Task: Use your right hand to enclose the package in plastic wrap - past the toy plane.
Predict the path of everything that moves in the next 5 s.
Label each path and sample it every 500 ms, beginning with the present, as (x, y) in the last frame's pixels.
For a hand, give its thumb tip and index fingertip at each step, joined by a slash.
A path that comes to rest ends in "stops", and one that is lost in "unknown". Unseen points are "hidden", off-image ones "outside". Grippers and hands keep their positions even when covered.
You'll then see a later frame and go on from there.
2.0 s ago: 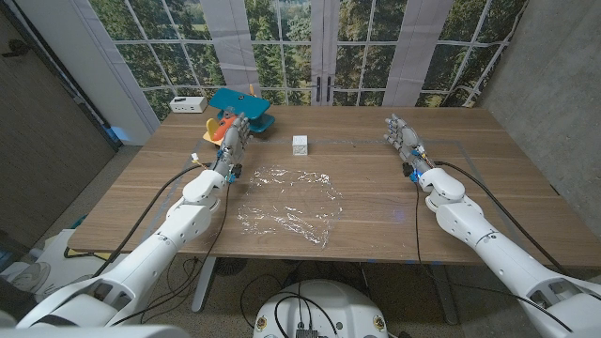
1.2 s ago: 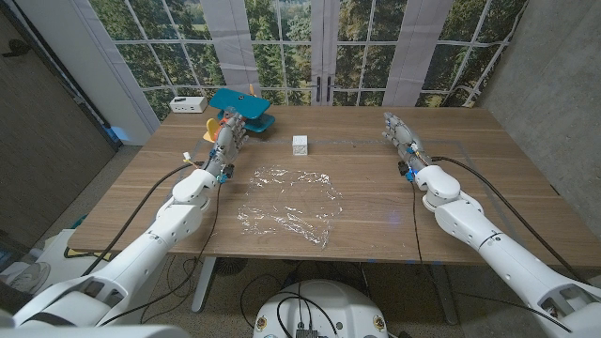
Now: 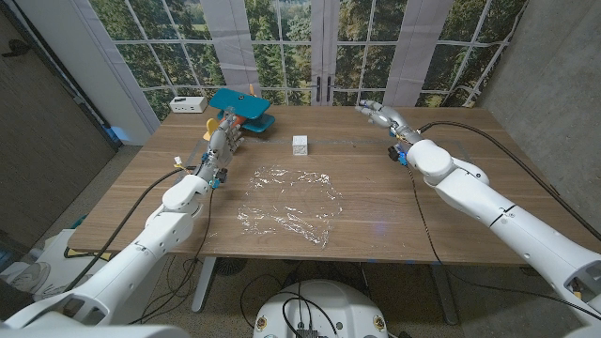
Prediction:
left robot hand: (222, 122)/(230, 109) (219, 124)/(229, 111) (217, 127)/(228, 112) (215, 129)/(227, 114) (214, 130)/(226, 115) (210, 133)/(221, 120) (206, 134)/(215, 124) (204, 135)/(213, 126) stops
right robot hand: (368, 120)/(356, 107) (355, 118)/(346, 106) (341, 115)/(336, 104) (329, 113)/(327, 104) (319, 116)/(319, 107) (311, 121)/(310, 110) (305, 124)/(305, 113) (303, 128)/(303, 117) (300, 132)/(300, 119) (296, 139)/(298, 123) (295, 144)/(296, 128)

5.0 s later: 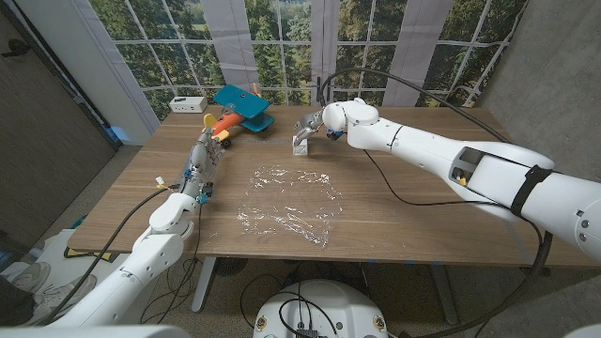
small white cube package: (300, 146) (300, 146) (300, 146) (299, 143) (298, 140) (300, 140) (303, 141) (306, 143) (303, 151) (299, 160) (296, 169)
left robot hand: (201, 137)/(208, 128) (200, 137)/(208, 128) (200, 137)/(208, 128) (201, 136)/(209, 127) (204, 134)/(212, 125) (208, 133)/(217, 122) (213, 131)/(221, 119) (217, 130)/(225, 119) (217, 132)/(227, 122) (215, 136)/(224, 125) (213, 138)/(223, 127)
right robot hand: (295, 144)/(296, 128) (296, 146)/(296, 130) (298, 147)/(299, 131) (299, 144)/(299, 129) (298, 139)/(298, 128) (301, 140)/(300, 128) (304, 141)/(302, 129) (306, 144)/(304, 131) (304, 154)/(304, 139) (300, 163)/(296, 146) (297, 172)/(294, 154)

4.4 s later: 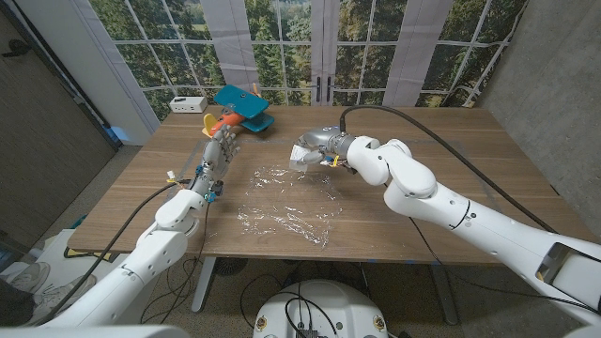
small white cube package: (300, 159) (297, 168) (294, 177) (295, 184) (298, 189) stops
left robot hand: (215, 135)/(224, 125) (213, 138)/(223, 127) (212, 140)/(222, 129) (210, 142)/(221, 131) (209, 143)/(219, 132) (208, 144)/(218, 133) (208, 144)/(220, 133) (210, 143)/(224, 131) (207, 143)/(221, 131) (200, 145)/(213, 131) (193, 147)/(205, 131)
right robot hand: (300, 161)/(297, 145) (298, 170)/(294, 153) (295, 179)/(292, 161) (296, 186)/(294, 169) (300, 190)/(296, 173) (300, 192)/(295, 174) (303, 192)/(297, 173) (309, 182)/(308, 162) (322, 172)/(324, 154) (322, 174)/(327, 157) (322, 175)/(331, 159)

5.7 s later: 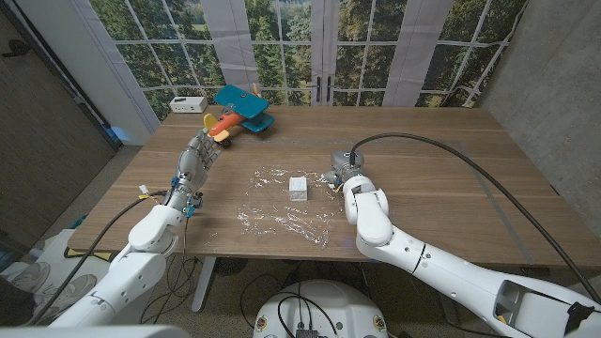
right robot hand: (322, 177)/(332, 165) (327, 180)/(332, 169) (326, 180)/(331, 169) (326, 180)/(329, 170) (325, 179)/(327, 169) (322, 177)/(323, 167) (317, 172)/(319, 163) (312, 171)/(315, 162) (307, 176)/(308, 167) (302, 183)/(300, 172) (299, 189)/(293, 175)

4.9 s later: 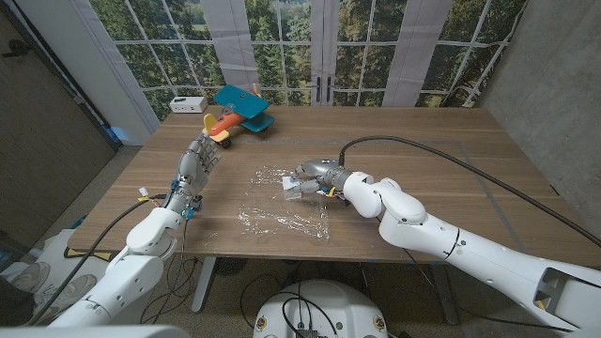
left robot hand: (191, 150)/(204, 133) (192, 149)/(205, 133) (194, 147)/(205, 132) (196, 146)/(206, 131) (196, 146)/(208, 131) (192, 146)/(205, 131) (178, 148)/(193, 131) (167, 151)/(182, 133) (160, 148)/(176, 131) (154, 149)/(170, 132) (150, 151)/(166, 134)
right robot hand: (299, 189)/(293, 176) (299, 189)/(293, 174) (299, 189)/(294, 172) (297, 188)/(293, 170) (294, 185)/(290, 168) (288, 195)/(282, 176) (283, 207)/(278, 186) (278, 217)/(272, 196) (273, 223)/(268, 201) (262, 227)/(260, 205) (254, 229)/(251, 209)

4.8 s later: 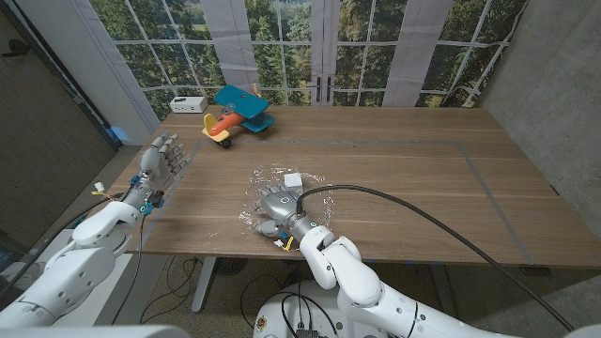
clear plastic wrap: (287, 200) (287, 200) (287, 200) (288, 200) (291, 196) (294, 191) (294, 186) (293, 182) stops
left robot hand: (151, 150)/(167, 133) (148, 151)/(164, 135) (149, 151)/(165, 135) (152, 150)/(167, 134) (155, 149)/(170, 133) (160, 149)/(175, 133) (164, 148)/(178, 132) (166, 147)/(181, 131) stops
right robot hand: (255, 228)/(254, 207) (253, 231)/(247, 211) (254, 232)/(253, 215) (261, 223)/(255, 217) (264, 211)/(259, 205) (272, 197)/(268, 192) (280, 184)/(275, 177) (285, 176)/(281, 169) (291, 175)/(291, 165) (298, 176)/(301, 161) (305, 175)/(308, 157)

